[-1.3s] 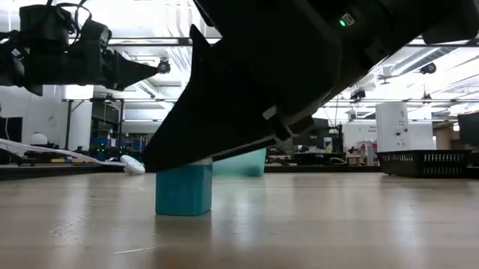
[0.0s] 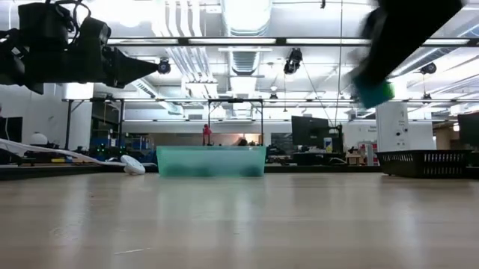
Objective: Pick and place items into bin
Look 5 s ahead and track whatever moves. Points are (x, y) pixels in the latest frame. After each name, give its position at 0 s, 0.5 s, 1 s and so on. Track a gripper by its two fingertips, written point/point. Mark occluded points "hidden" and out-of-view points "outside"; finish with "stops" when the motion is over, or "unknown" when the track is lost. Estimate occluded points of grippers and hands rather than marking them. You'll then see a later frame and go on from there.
robot's left gripper: (158, 67)/(157, 67) (158, 69)/(158, 69) (158, 68)/(157, 68) (158, 70)/(158, 70) (158, 70)/(158, 70) (158, 72)/(158, 72) (157, 72)/(156, 72) (153, 71)/(152, 70) (152, 67)/(151, 66) (151, 70)/(150, 69) (148, 68)/(148, 68)
robot's right gripper: (364, 91)/(360, 95) outside outside outside (394, 37)/(373, 60) (313, 72)/(310, 74) (318, 75)/(318, 75) (334, 73)/(334, 73) (355, 81)/(355, 81) (369, 75)/(369, 75) (371, 79)/(371, 79)

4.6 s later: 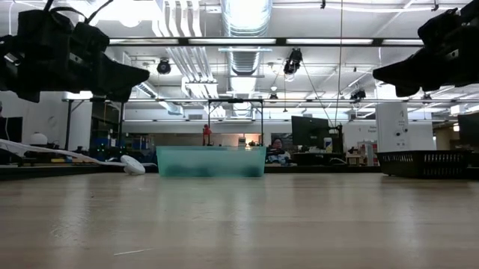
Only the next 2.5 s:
robot's left gripper: (149, 74)/(148, 74) (148, 69)/(147, 69) (134, 78)/(134, 78) (122, 78)/(122, 78) (123, 81)/(123, 81) (123, 82)/(123, 82)

